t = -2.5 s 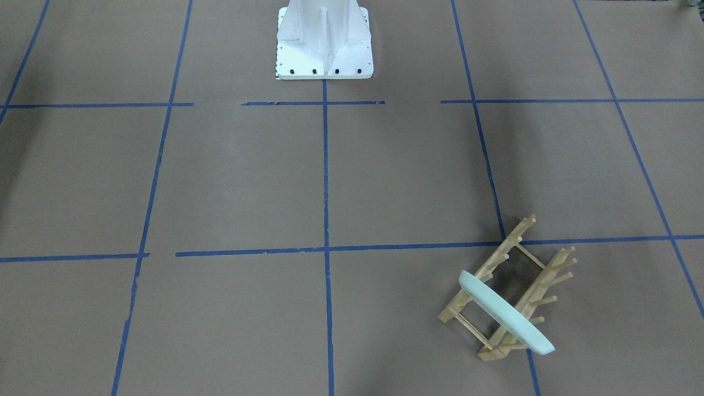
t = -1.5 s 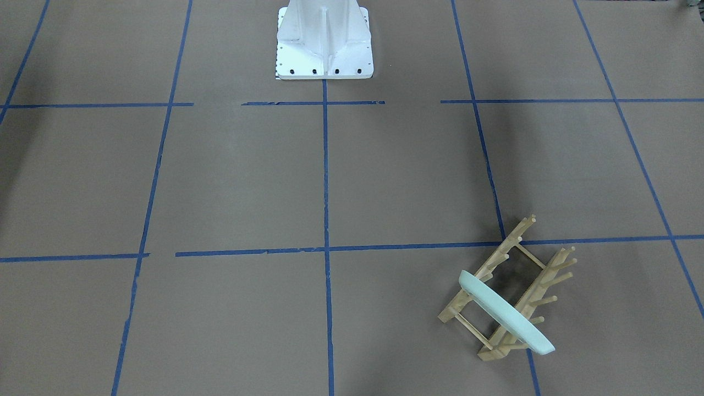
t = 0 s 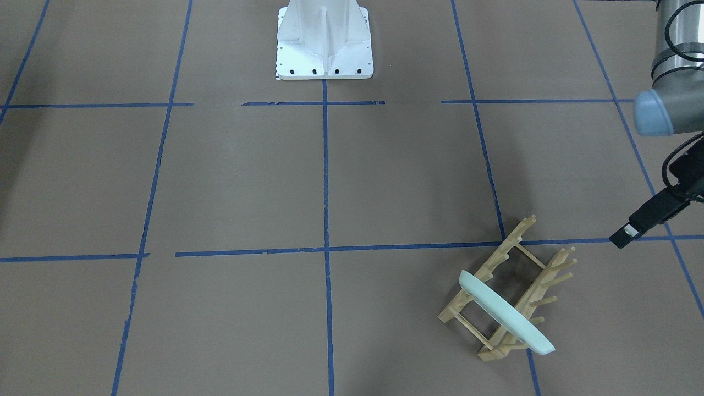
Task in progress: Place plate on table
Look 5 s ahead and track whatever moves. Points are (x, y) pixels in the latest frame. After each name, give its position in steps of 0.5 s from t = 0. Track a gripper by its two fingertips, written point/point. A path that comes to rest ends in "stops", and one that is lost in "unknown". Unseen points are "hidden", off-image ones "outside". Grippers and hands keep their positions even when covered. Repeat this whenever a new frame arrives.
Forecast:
pale green plate: (506, 312) (506, 312) (506, 312) (506, 314) (506, 317) (506, 320) (504, 292) (481, 256) (450, 220) (420, 184) (409, 172)
robot's left gripper: (629, 237)/(614, 244) (578, 281)/(586, 296) (527, 292)/(536, 312) (521, 302)/(521, 317) (518, 314)/(515, 327) (512, 328)/(510, 331) (511, 296)/(511, 296) (483, 242)/(482, 242) (412, 209)/(411, 209) (388, 196)/(387, 197) (382, 192)/(380, 193)

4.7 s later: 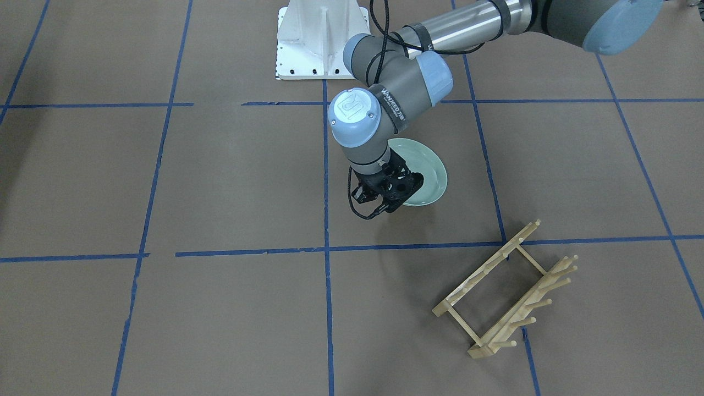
robot's left gripper: (384, 195)/(383, 196) (385, 190)/(376, 197) (452, 193)/(414, 210) (624, 199)/(575, 204) outside outside outside outside outside outside outside

